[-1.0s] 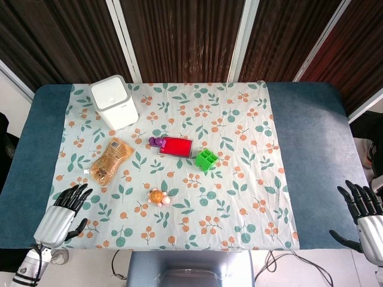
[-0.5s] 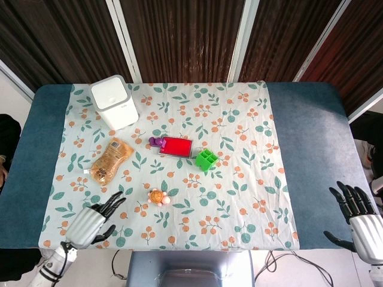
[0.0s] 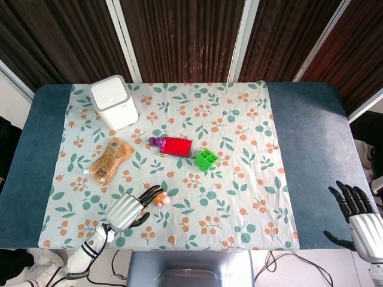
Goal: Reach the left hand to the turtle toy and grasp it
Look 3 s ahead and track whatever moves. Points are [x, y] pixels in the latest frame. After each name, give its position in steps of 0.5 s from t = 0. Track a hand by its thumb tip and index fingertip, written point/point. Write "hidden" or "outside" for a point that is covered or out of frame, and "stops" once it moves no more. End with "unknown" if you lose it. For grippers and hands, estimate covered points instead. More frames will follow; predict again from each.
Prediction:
left robot hand: [149, 213]/[163, 190] [155, 206]/[167, 190] [158, 202]/[166, 192] [159, 200]/[165, 190] [158, 202]/[171, 188] [159, 203]/[165, 193] [159, 200]/[163, 192]
right robot hand: [324, 231]/[329, 187] [328, 228]/[334, 184] [330, 227]/[337, 183] stops

